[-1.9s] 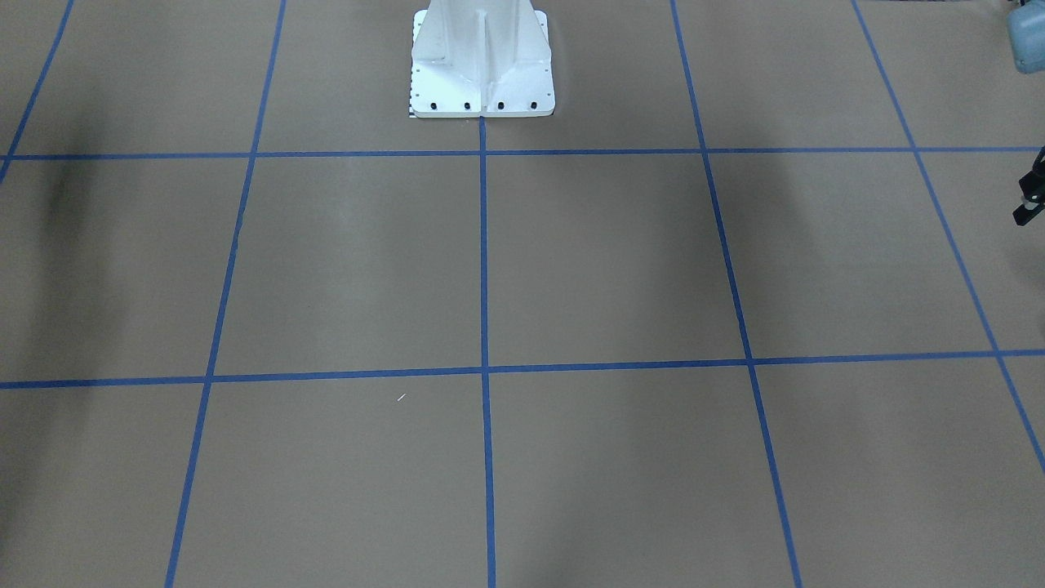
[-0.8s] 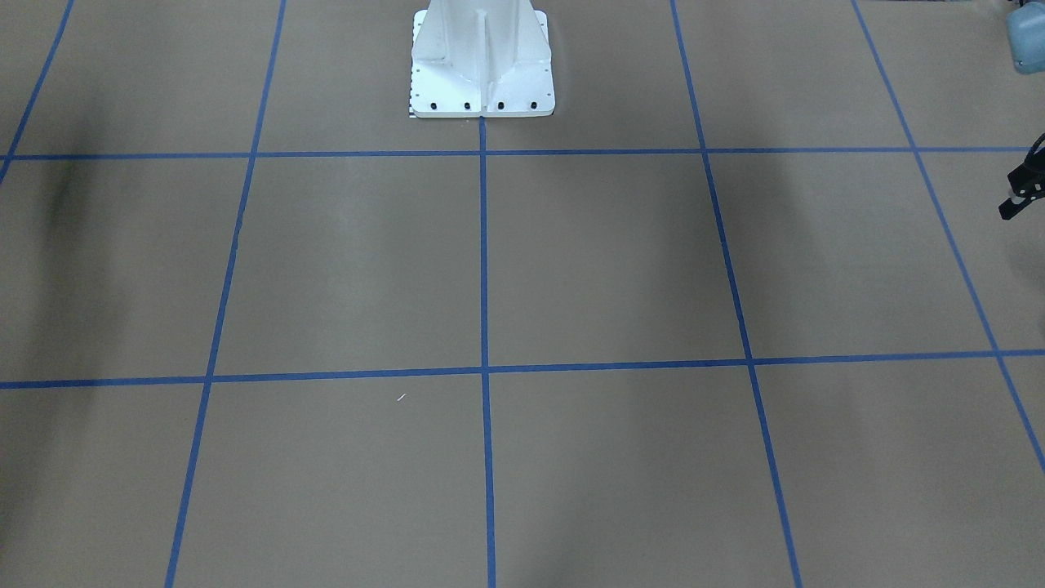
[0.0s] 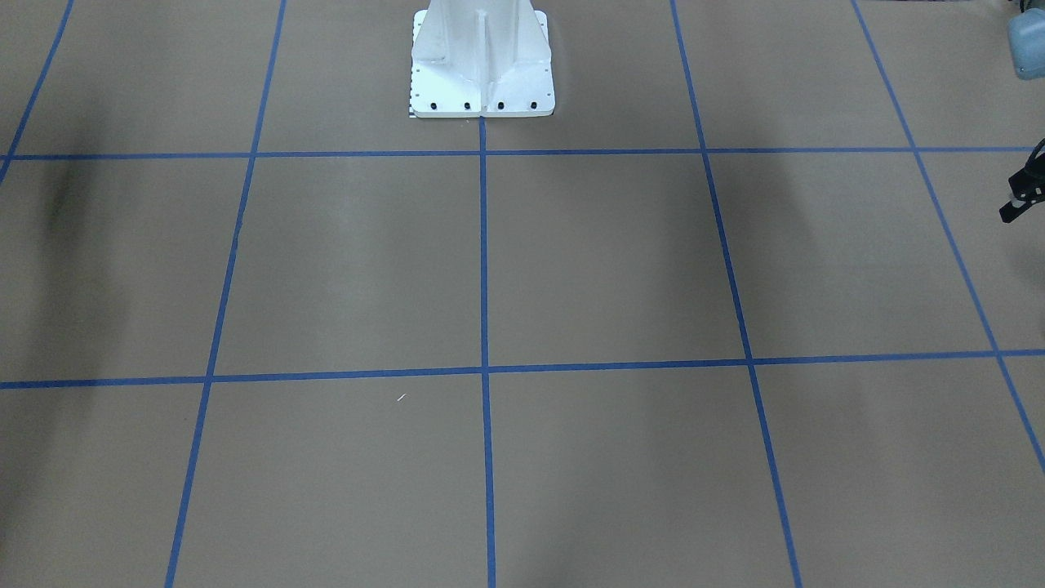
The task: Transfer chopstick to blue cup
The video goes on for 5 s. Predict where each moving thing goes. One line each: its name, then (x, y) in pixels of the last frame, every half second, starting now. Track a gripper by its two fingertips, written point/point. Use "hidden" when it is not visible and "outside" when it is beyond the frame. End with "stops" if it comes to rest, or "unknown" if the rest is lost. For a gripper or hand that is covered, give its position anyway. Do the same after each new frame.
robot's left gripper: outside/(1006, 219) outside/(991, 218) outside/(1019, 219) outside outside outside outside outside outside outside outside
robot's right gripper: outside outside outside outside outside (6, 221)/outside (9, 222)/outside (12, 222)/outside stops

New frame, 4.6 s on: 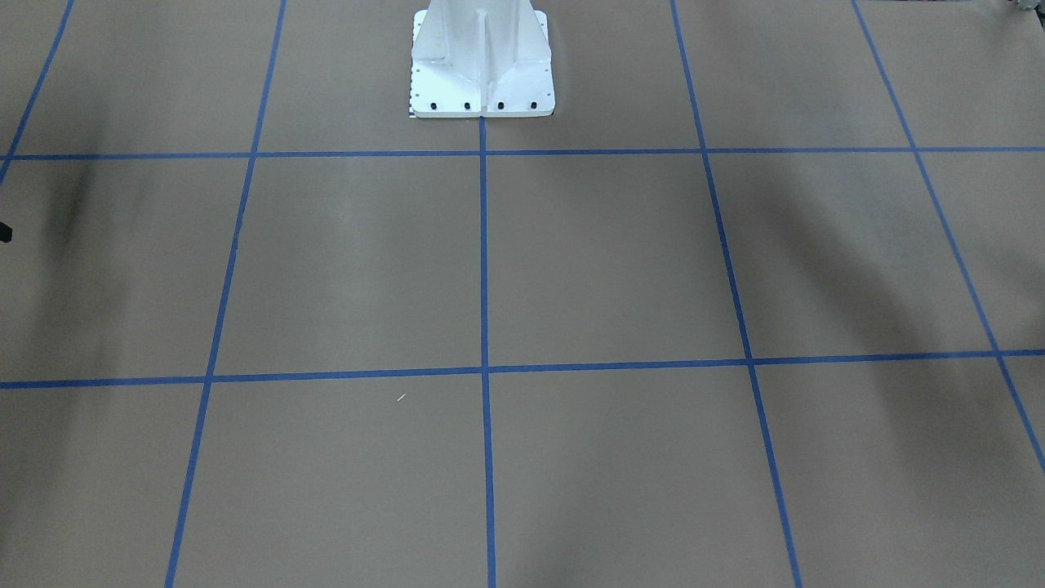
blue cup: hidden hidden (816, 256) (689, 256) (541, 254) (490, 248) (484, 248) stops
robot's left gripper: outside outside (854, 236)/(851, 236) (622, 236)/(619, 236) (505, 242)/(502, 242) (466, 242)/(463, 242) (460, 243)/(458, 243) (477, 244)/(456, 244) (577, 213)/(513, 213) (668, 223)/(603, 224) (676, 225)/(612, 227)
robot's right gripper: (13, 226)/outside (14, 229)/outside (14, 237)/outside (13, 246)/outside (13, 248)/outside (14, 248)/outside (16, 250)/outside (18, 255)/outside outside outside outside

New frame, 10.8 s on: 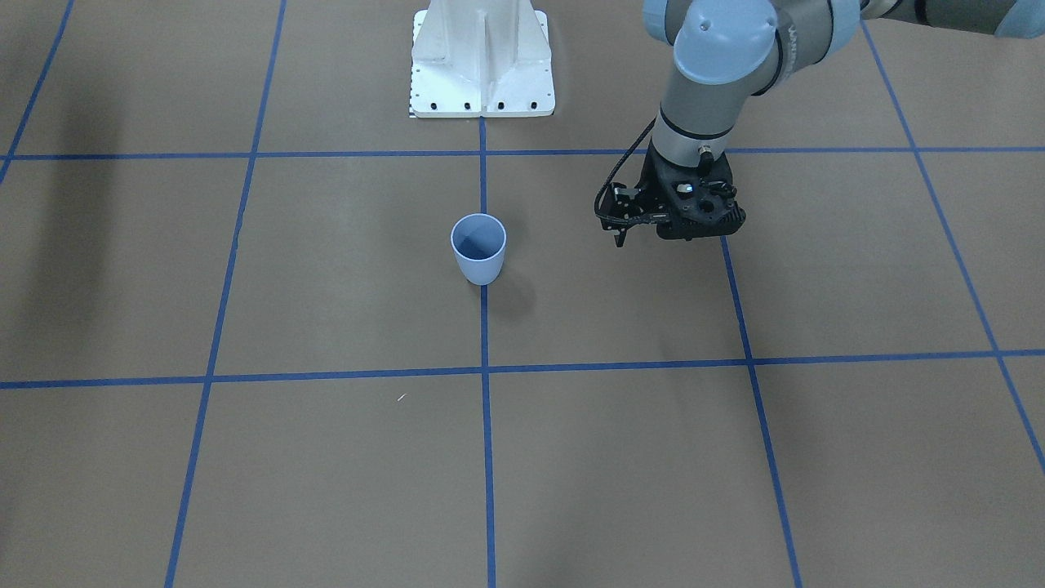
pink chopstick: hidden hidden hidden (359, 199) (397, 193) (437, 186) (453, 197) (460, 213) (460, 223) (452, 227) (447, 230)
robot's left gripper: (684, 236)/(621, 240) (733, 242)/(668, 244) (763, 246)/(697, 248) (788, 255)/(720, 255) (790, 260)/(722, 260) (789, 261)/(722, 262) (789, 263)/(723, 264) (789, 263)/(722, 264) (790, 264)/(723, 265) (803, 267)/(736, 267) (876, 271)/(805, 267)
robot's right gripper: outside outside (101, 160)/(93, 158) (351, 129)/(344, 128) (430, 127)/(423, 125) (440, 124)/(434, 123) (443, 127)/(437, 125) (449, 146)/(443, 144) (466, 156)/(442, 149) (408, 167)/(350, 150) (228, 217)/(169, 206)

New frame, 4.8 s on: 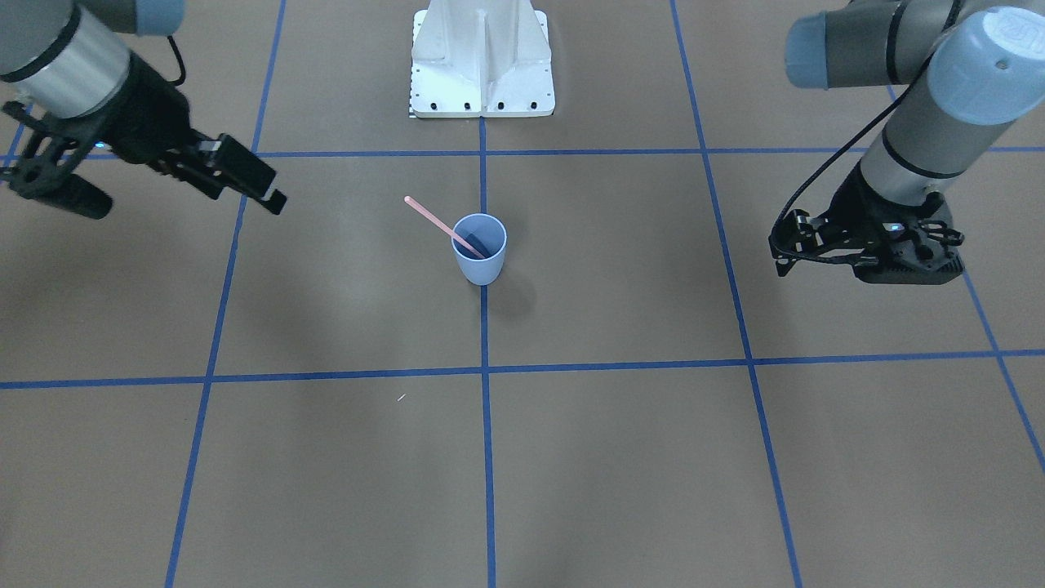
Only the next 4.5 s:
robot's left gripper: (851, 271)/(781, 269) (938, 264)/(866, 255) (981, 261)/(912, 246) (1033, 272)/(963, 256) (1029, 272)/(962, 256) (1024, 269)/(957, 253) (1019, 268)/(954, 252) stops
robot's right gripper: (284, 201)/(226, 188) (129, 242)/(61, 239) (0, 239)/outside outside outside outside outside outside outside outside

